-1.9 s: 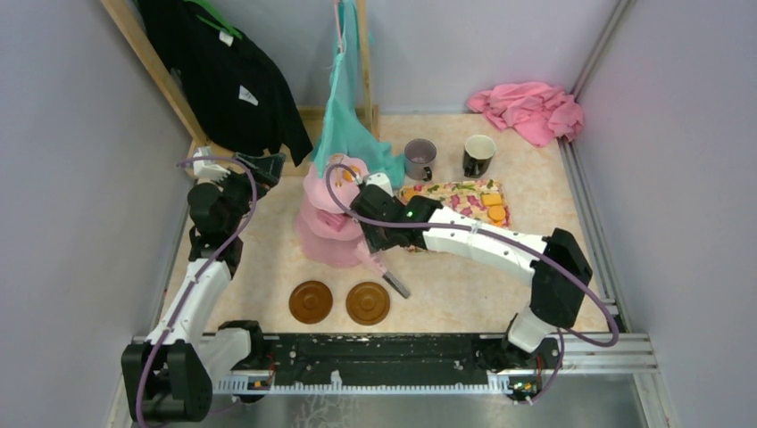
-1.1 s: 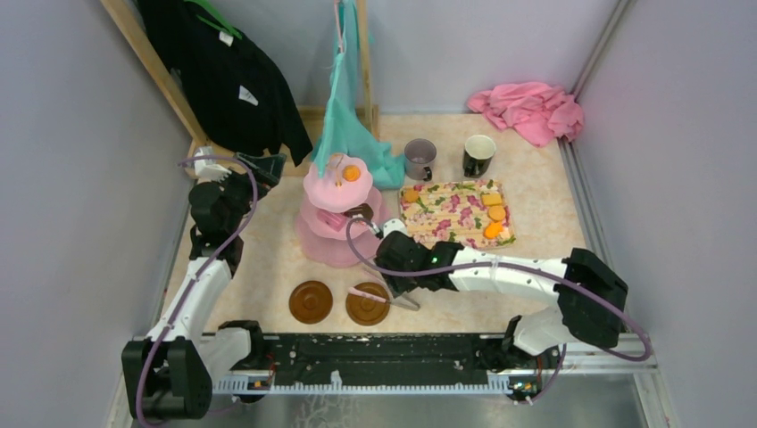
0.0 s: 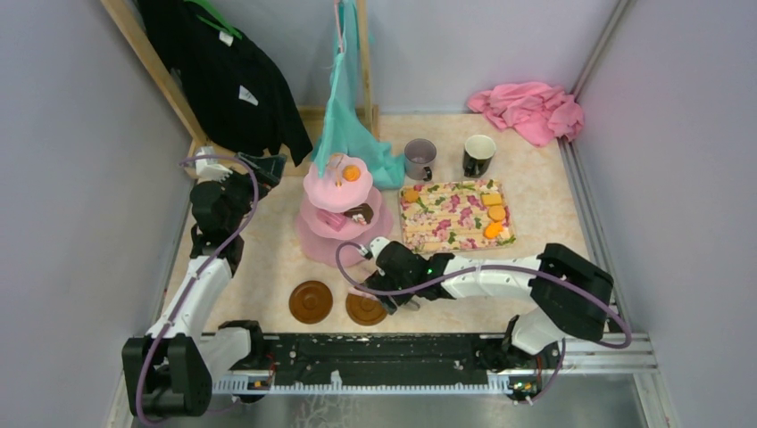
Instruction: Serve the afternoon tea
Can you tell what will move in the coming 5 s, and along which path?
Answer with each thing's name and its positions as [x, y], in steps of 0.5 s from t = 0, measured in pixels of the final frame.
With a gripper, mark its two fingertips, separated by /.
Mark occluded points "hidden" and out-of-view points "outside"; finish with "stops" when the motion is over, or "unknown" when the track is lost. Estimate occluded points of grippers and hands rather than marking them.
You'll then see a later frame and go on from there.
pink-tipped metal tongs: [386, 293] [385, 295] [388, 291] [412, 277] [439, 260] [467, 242] [489, 233] [499, 236] [497, 240] [479, 238] [470, 230]
orange fish-shaped pastry: [493, 229] [493, 229] [493, 229] [493, 229] [493, 229] hidden hidden hidden hidden hidden [464, 227]
robot's right gripper: [382, 303]/[399, 286] [384, 298]/[390, 291] [387, 293]/[392, 288] [403, 285]/[408, 281] [440, 259]/[446, 258] [478, 239]/[483, 240] [492, 240]/[497, 241] [498, 245]/[502, 246] [495, 248]/[499, 250] [477, 247]/[481, 248] [465, 234]/[469, 235]

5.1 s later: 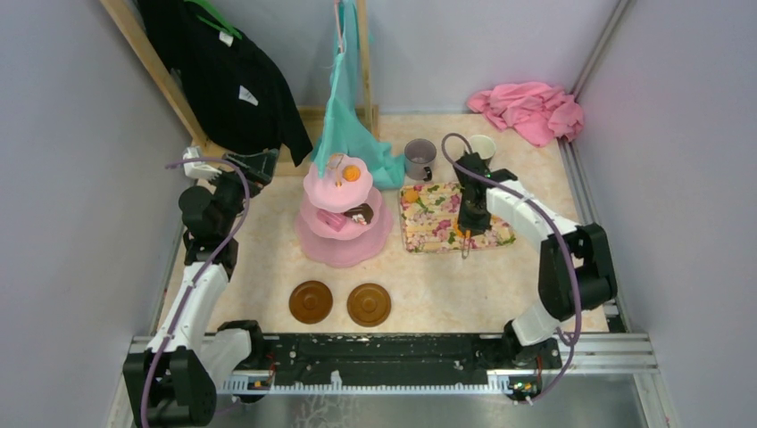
pink-tipped metal tongs: [468, 228] [474, 231] [479, 234] [485, 236] [472, 231] [486, 211] [483, 217] [486, 206] [488, 210] [482, 221] [472, 224]
floral tray: [457, 215] [457, 215] [457, 215] [457, 215] [457, 215] [457, 215] [457, 215] [457, 215] [456, 217] [447, 224] [443, 226]
orange fish-shaped pastry: [464, 227] [462, 227] [461, 227] [460, 227] [458, 227] [458, 227] [458, 227] [458, 227] [457, 229] [447, 236] [443, 238]
round biscuit: hidden hidden hidden hidden hidden [475, 200] [475, 200] [475, 200] [475, 202] [470, 209] [463, 211]
robot's right gripper: [468, 232]/[472, 233] [495, 232]/[500, 233] [492, 242]/[496, 244] [481, 244]/[486, 245] [465, 241]/[469, 241] [482, 214]/[486, 215] [480, 222]/[484, 223] [483, 209]/[487, 211] [485, 213]/[489, 214] [478, 227]/[482, 228] [466, 229]/[470, 231]

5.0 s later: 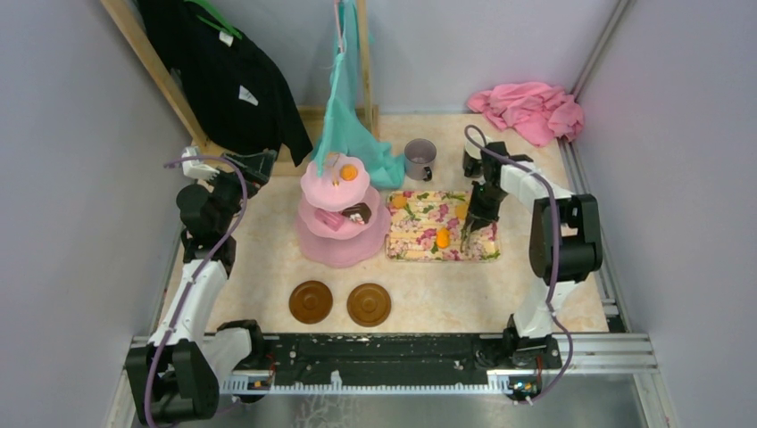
pink-tipped metal tongs: [471, 225] [466, 219] [439, 241] [425, 242] stops
robot's right gripper: [466, 228]/[470, 230] [465, 213]/[469, 214] [434, 244]/[438, 244] [423, 249]/[428, 249] [415, 248]/[430, 246] [416, 237]/[434, 232] [421, 225]/[453, 221] [415, 236]/[442, 232] [411, 255]/[437, 248] [407, 250]/[428, 244] [410, 249]/[429, 243]

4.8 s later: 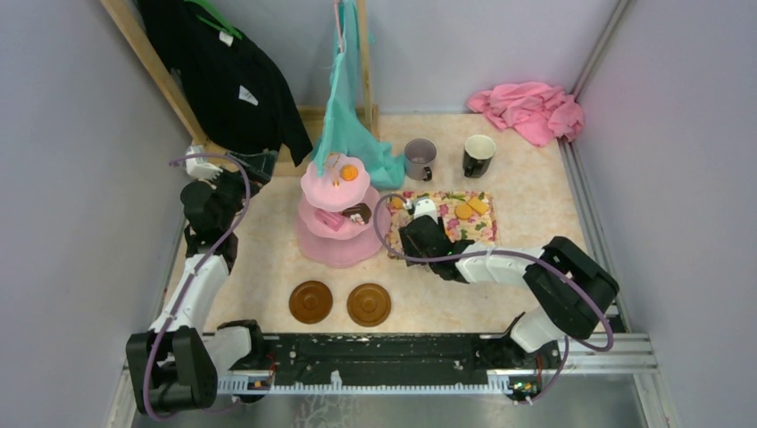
pink-tipped metal tongs: [422, 240] [422, 240] [423, 231] [437, 240] [450, 250] [453, 254] [454, 254] [450, 254] [450, 249] [437, 224] [395, 210]
orange fish-shaped pastry: [446, 235] [446, 235] hidden hidden hidden hidden hidden hidden [445, 228] [429, 200] [385, 182]
robot's right gripper: [410, 249]/[430, 243] [415, 247]/[426, 244] [416, 236]/[425, 233] [433, 240]/[442, 238] [444, 256]/[455, 254] [445, 266]/[457, 264] [447, 268]/[459, 267] [444, 265]/[456, 264] [447, 262]/[455, 262] [440, 232]/[449, 232] [394, 208]/[403, 205]

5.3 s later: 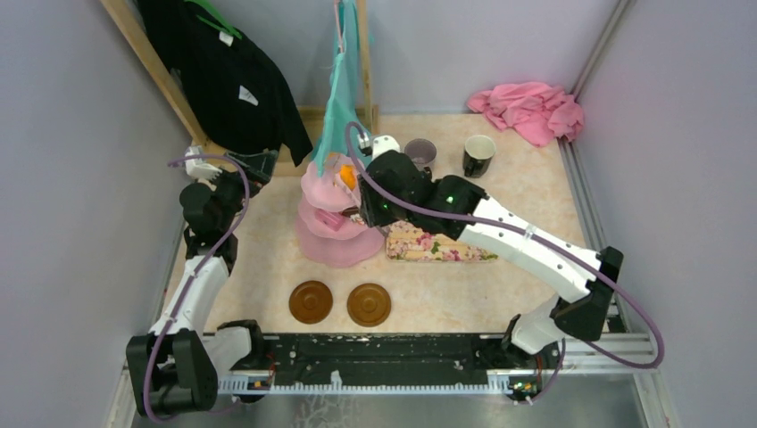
pink-tipped metal tongs: [360, 205] [349, 208] [350, 212] [351, 219] [353, 220] [344, 214] [342, 210] stops
orange fish-shaped pastry: [348, 176] [330, 180] [331, 186] [331, 193] [333, 193] [324, 190] stops
robot's right gripper: [363, 211]/[372, 208] [346, 215]/[354, 211] [347, 217]/[356, 213] [348, 223]/[357, 219] [352, 225]/[360, 221] [343, 219]/[351, 215] stops

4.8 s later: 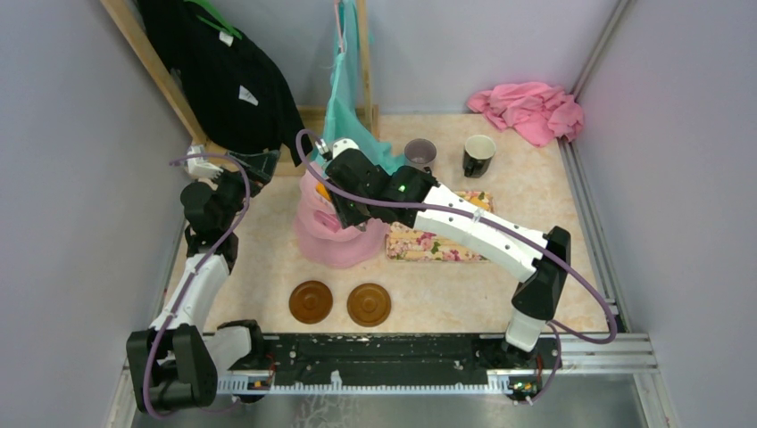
pink-tipped metal tongs: [342, 208] [342, 208] [342, 208] [344, 205] [359, 206] [403, 225] [437, 226] [461, 220] [469, 222] stops
robot's right gripper: [340, 215]/[351, 209] [339, 216]/[351, 210] [339, 216]/[351, 210] [341, 212]/[353, 206] [352, 216]/[363, 210] [397, 230]/[408, 226] [438, 233]/[445, 233] [456, 229]/[462, 230] [457, 236]/[470, 238] stops

